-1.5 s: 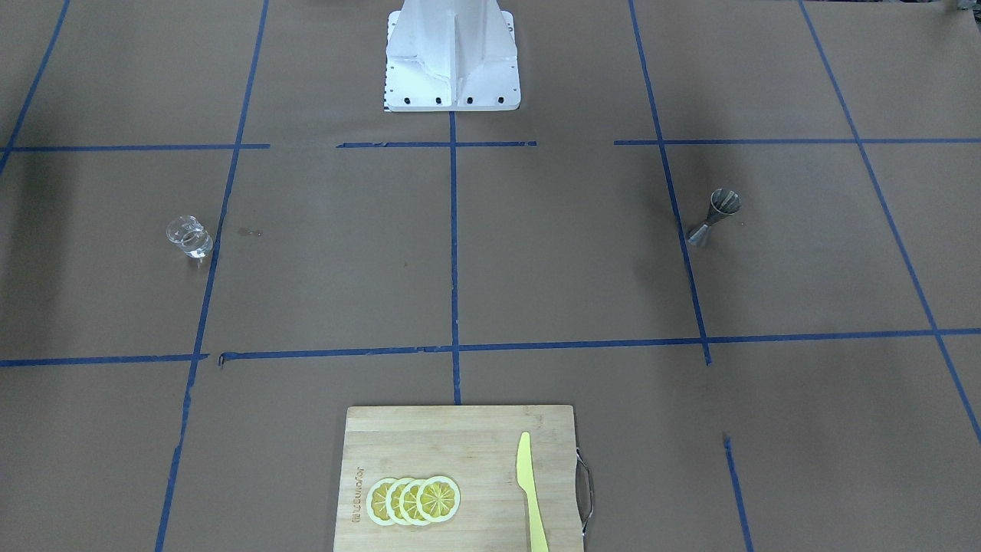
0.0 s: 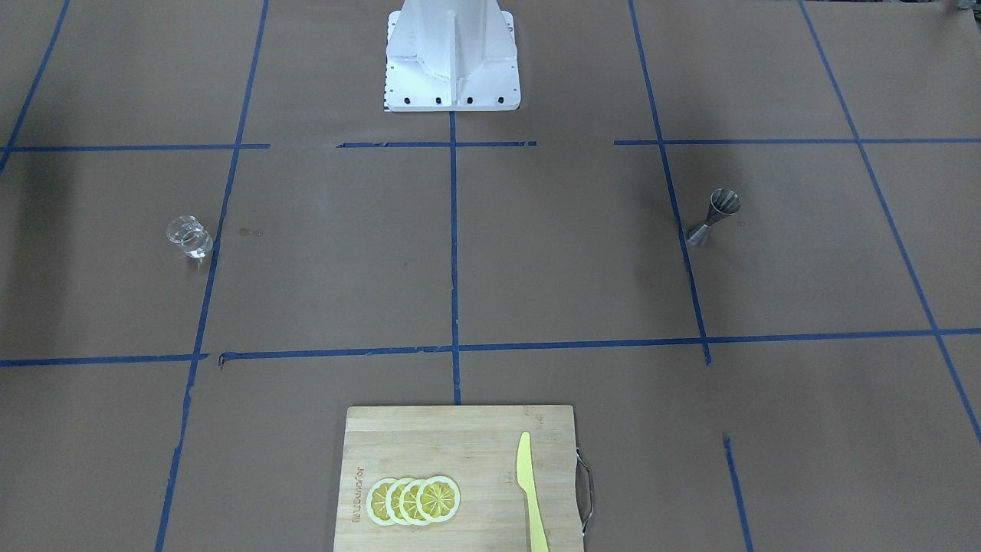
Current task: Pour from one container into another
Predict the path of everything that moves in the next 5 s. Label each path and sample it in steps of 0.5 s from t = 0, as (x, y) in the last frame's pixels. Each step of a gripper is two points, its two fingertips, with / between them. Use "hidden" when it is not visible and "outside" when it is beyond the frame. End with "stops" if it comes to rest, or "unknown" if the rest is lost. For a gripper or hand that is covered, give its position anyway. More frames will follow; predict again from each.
robot's left gripper: outside outside (977, 253)/(912, 223) (920, 269)/(857, 240) (856, 242)/(804, 207) (831, 224)/(783, 190) (820, 218)/(766, 191) (794, 211)/(741, 188) (771, 200)/(719, 179) (760, 200)/(707, 183) (745, 205)/(692, 189)

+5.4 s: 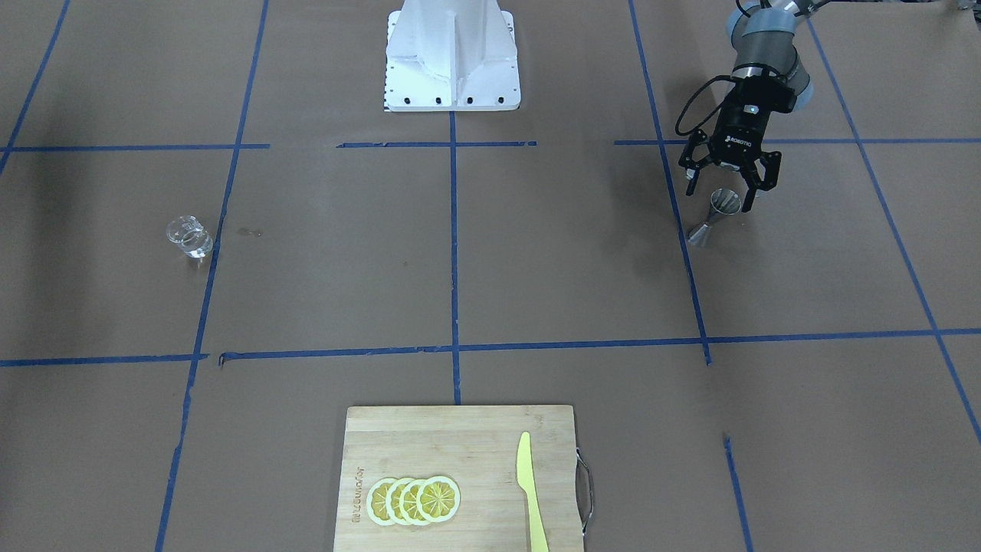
robot's left gripper: (743, 211)/(691, 196) (746, 218)/(695, 204) (737, 221)/(686, 209) (730, 225)/(680, 213) (730, 226)/(680, 214) (730, 228)/(681, 216) (731, 229)/(683, 217) stops

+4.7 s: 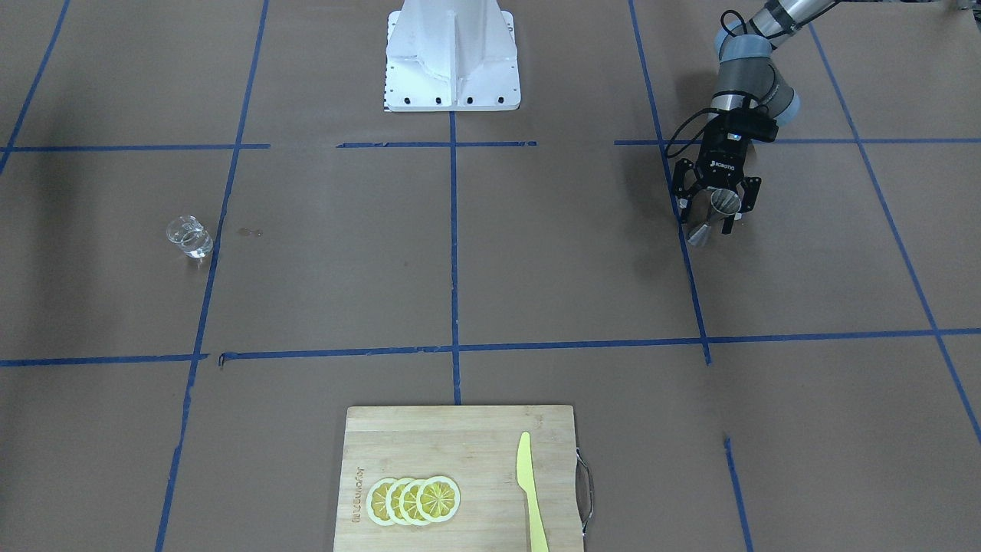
steel double-cone jigger: (713, 218) (713, 218) (713, 218) (714, 217) (716, 217) (701, 218) (644, 225) (589, 231) (548, 227) (533, 226) (531, 226)
robot's left gripper: (724, 233)/(684, 223) (728, 233)/(688, 224) (723, 234)/(688, 226) (714, 235)/(697, 231) (712, 235)/(701, 232) (715, 235)/(703, 232) (673, 245)/(660, 241) (586, 253)/(574, 247) (539, 248)/(527, 241) (530, 248)/(519, 241) (526, 249)/(514, 242)
robot's right gripper: outside outside outside outside outside outside outside outside (25, 164)/outside (153, 204)/(87, 219) (199, 207)/(137, 211)

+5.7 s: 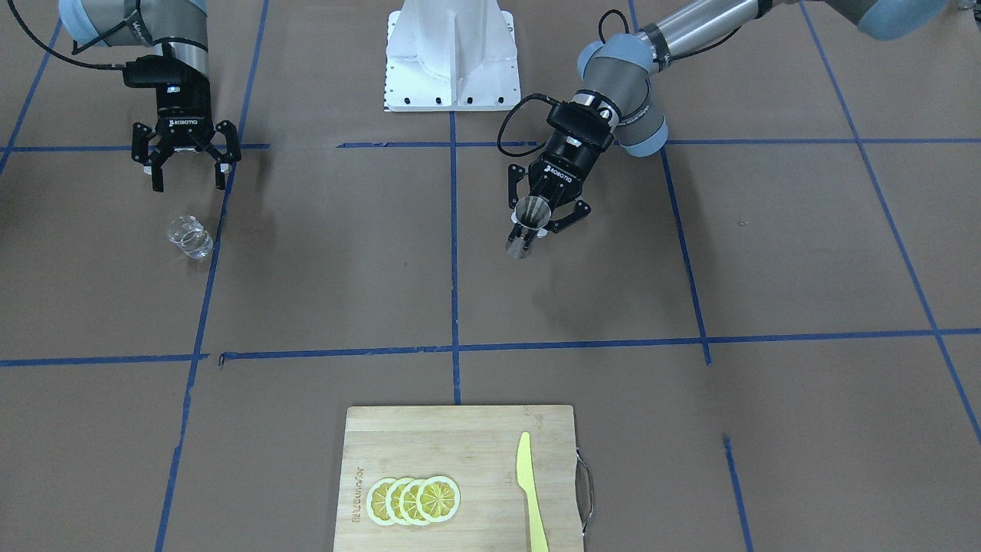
robot's right gripper: (220, 192)/(163, 195) (232, 204)/(177, 206) (232, 209)/(177, 210) (229, 213)/(175, 214) (219, 222)/(165, 221) (224, 228)/(169, 227) (223, 231)/(167, 230) (220, 235)/(164, 233) (232, 243)/(177, 241) (232, 249)/(179, 249) (225, 254)/(183, 254)

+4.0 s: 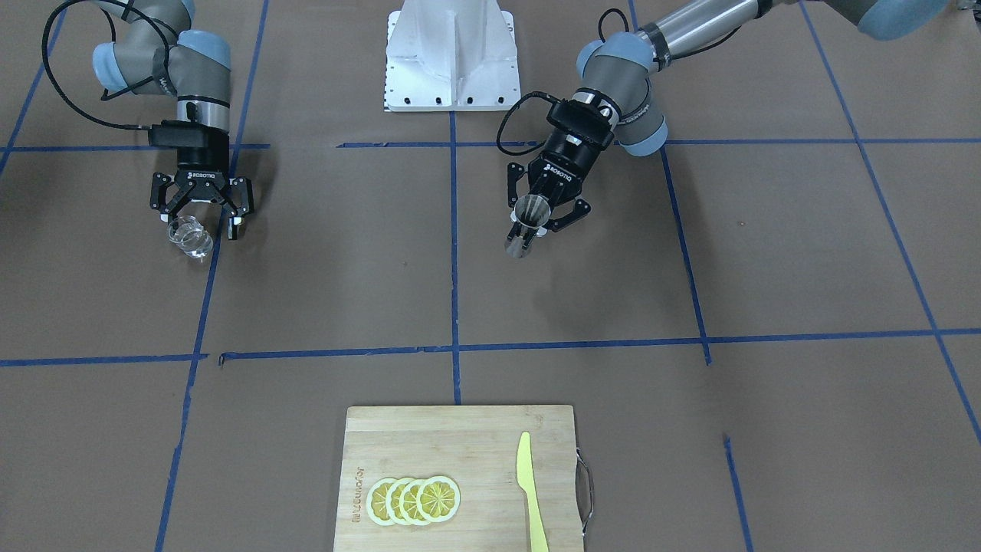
steel double-cone jigger: (527, 227) (527, 226) (527, 226) (527, 225) (527, 224) (526, 223) (521, 219) (512, 213) (502, 206) (494, 201) (489, 199)
small clear glass cup: (190, 238) (192, 238) (194, 238) (196, 238) (236, 226) (278, 214) (315, 201) (346, 186) (377, 172) (398, 164) (403, 165)
robot's left gripper: (524, 248)/(512, 241) (524, 248)/(512, 241) (524, 247)/(512, 241) (524, 247)/(512, 240) (524, 247)/(512, 240) (523, 245)/(511, 239) (523, 245)/(511, 239) (509, 235)/(499, 228) (501, 229)/(491, 222) (491, 223)/(481, 215) (489, 220)/(479, 212)
robot's right gripper: (232, 243)/(178, 241) (232, 249)/(179, 249) (224, 254)/(183, 254) (219, 252)/(189, 253) (235, 240)/(204, 242) (287, 233)/(255, 236) (351, 221)/(318, 226) (401, 204)/(368, 210) (411, 195)/(377, 201) (418, 187)/(383, 192) (419, 190)/(384, 194)

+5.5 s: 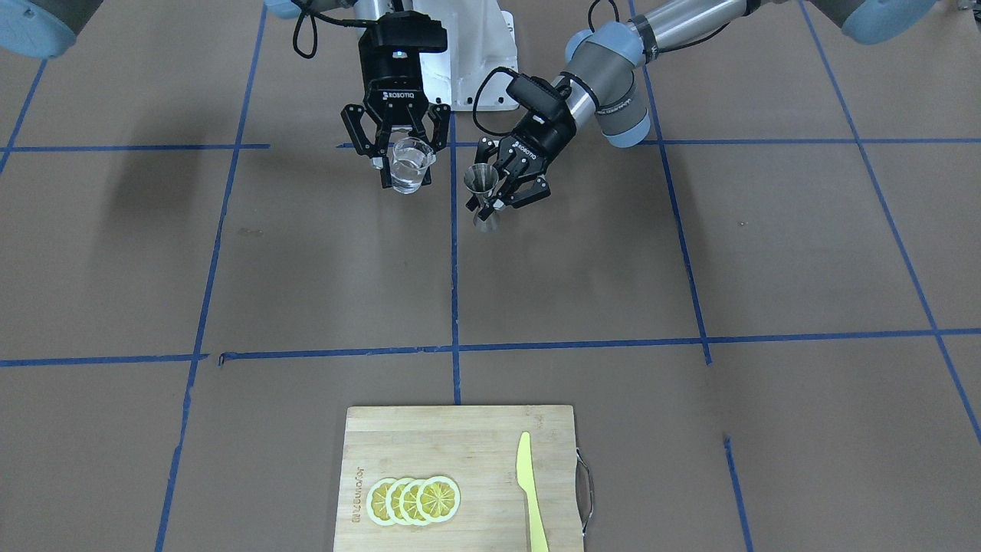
steel double-cone jigger: (483, 196) (475, 193) (470, 191) (468, 191) (465, 190) (464, 191) (462, 192) stops
small clear glass cup: (409, 166) (425, 159) (431, 156) (431, 156) (431, 155) (427, 152) stops
robot's left gripper: (479, 218)/(469, 210) (469, 213)/(460, 205) (468, 212)/(459, 204) (462, 211)/(453, 203) (460, 211)/(451, 203) (461, 213)/(452, 205) (459, 213)/(450, 206) stops
robot's right gripper: (427, 188)/(393, 191) (439, 183)/(405, 185) (443, 181)/(410, 182) (440, 184)/(410, 185) (438, 182)/(408, 182) (430, 177)/(401, 177) stops

